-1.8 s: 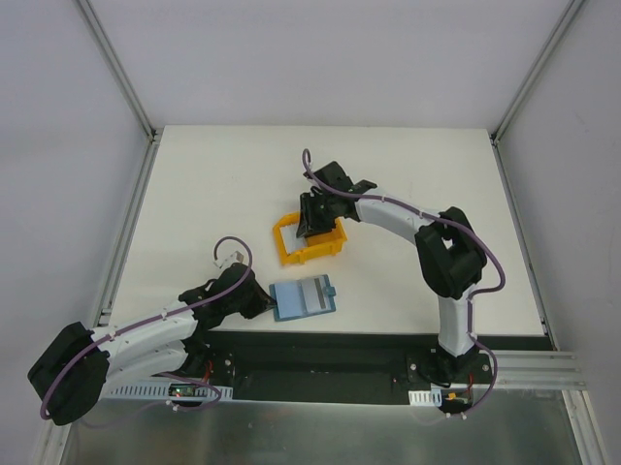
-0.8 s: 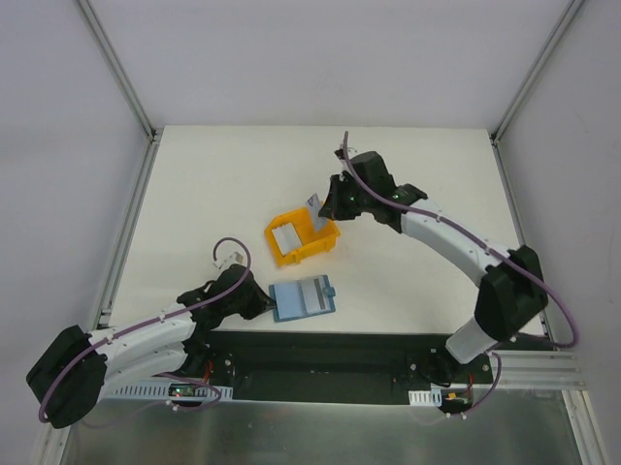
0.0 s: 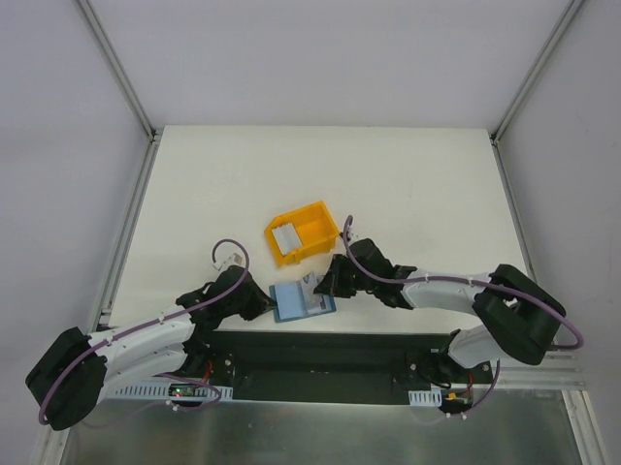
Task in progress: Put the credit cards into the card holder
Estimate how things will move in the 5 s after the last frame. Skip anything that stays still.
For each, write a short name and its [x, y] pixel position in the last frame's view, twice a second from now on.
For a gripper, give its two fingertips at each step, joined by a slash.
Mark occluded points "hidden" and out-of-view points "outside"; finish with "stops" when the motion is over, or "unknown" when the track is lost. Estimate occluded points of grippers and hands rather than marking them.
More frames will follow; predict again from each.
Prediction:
silver credit card: [311, 290] [309, 293] [307, 295] [303, 297] [296, 299] [292, 300] stops
robot's right gripper: [315, 290]/[315, 290] [310, 296]/[310, 296] [311, 298]/[311, 298] [309, 299]/[309, 299] [297, 302]/[299, 302] [298, 301]/[306, 301] [293, 304]/[301, 303] [290, 304]/[296, 303] [295, 300]/[303, 299] [292, 301]/[299, 300] [297, 298]/[305, 296]

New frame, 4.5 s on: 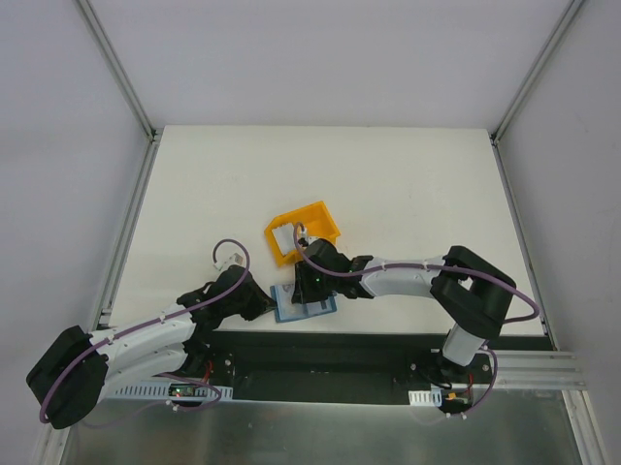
silver credit card: [290, 301] [290, 301] [290, 301] [290, 301] [292, 300] [293, 299] [295, 299] [302, 299] [308, 298] [314, 300] [315, 302]
robot's right gripper: [292, 301]/[299, 300] [299, 297]/[308, 295] [339, 291]/[348, 290] [339, 291]/[349, 290] [294, 291]/[310, 286] [283, 299]/[300, 293] [286, 300]/[300, 296] [297, 296]/[312, 292] [300, 296]/[319, 288] [298, 300]/[326, 287] [285, 308]/[309, 297]

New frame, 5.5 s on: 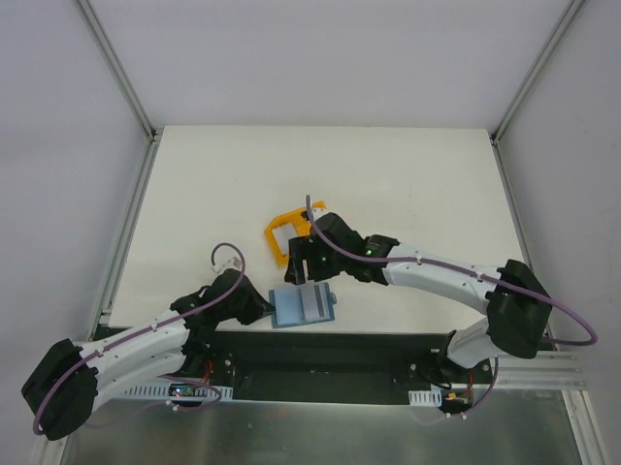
silver credit card: [295, 235] [295, 235] [295, 235] [295, 235] [295, 235] [293, 236] [292, 236] [296, 232] [307, 224] [325, 243] [336, 265]
robot's right gripper: [286, 278]/[308, 272] [288, 233]/[311, 229] [289, 230]/[311, 227] [284, 235]/[305, 233] [283, 237]/[299, 236] [286, 237]/[296, 236] [288, 234]/[293, 234] [298, 228]/[298, 228] [309, 212]/[309, 212] [333, 230]/[333, 230] [341, 263]/[341, 263]

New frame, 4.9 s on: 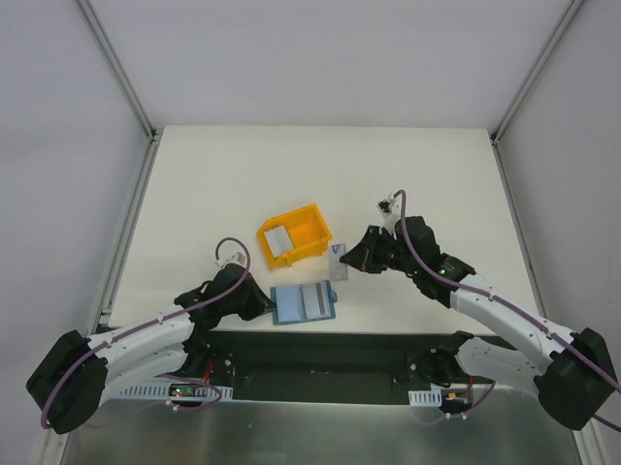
silver credit card: [338, 263] [323, 284] [311, 300] [308, 300] [307, 300] [304, 301] [300, 302] [297, 303] [294, 304] stops
robot's right gripper: [341, 259]/[341, 259] [327, 283]/[327, 283] [313, 295]/[313, 295] [308, 296]/[308, 296] [308, 296]/[308, 296] [305, 297]/[305, 297] [299, 297]/[307, 299] [291, 301]/[301, 302] [294, 303]/[305, 303] [289, 306]/[299, 305] [292, 300]/[303, 299]

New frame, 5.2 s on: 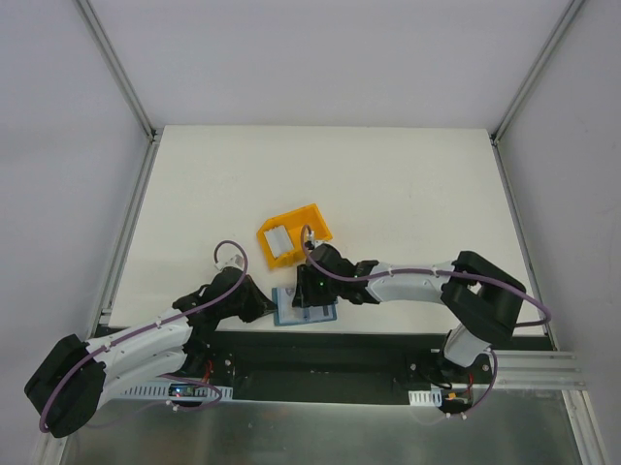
robot's left gripper: [276, 306]/[276, 306] [276, 306]/[276, 306] [276, 307]/[276, 306] [276, 306]/[276, 306] [276, 306]/[276, 306] [275, 307]/[275, 307] [277, 303]/[277, 303] [279, 296]/[279, 296] [280, 295]/[280, 295] [298, 296]/[298, 296] [281, 306]/[281, 306]
robot's right gripper: [294, 304]/[305, 303] [294, 306]/[300, 305] [295, 304]/[297, 303] [296, 301]/[303, 299] [290, 309]/[301, 305] [291, 307]/[304, 302] [305, 294]/[312, 292] [326, 299]/[327, 299] [332, 305]/[334, 304] [331, 305]/[333, 305] [327, 295]/[333, 295]

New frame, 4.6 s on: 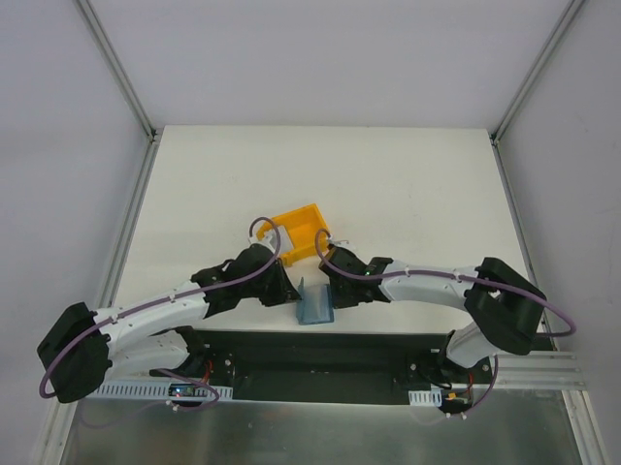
blue card holder: [315, 303] [309, 306] [304, 308] stops
robot's left gripper: [300, 296]/[300, 296] [278, 308]/[278, 308] stops
robot's right gripper: [334, 303]/[337, 303] [320, 296]/[328, 295] [312, 302]/[324, 301] [303, 301]/[309, 300] [276, 304]/[287, 302] [288, 273]/[301, 271] [281, 241]/[298, 237] [278, 240]/[295, 237] [275, 244]/[293, 241] [280, 242]/[287, 241] [282, 238]/[285, 238]

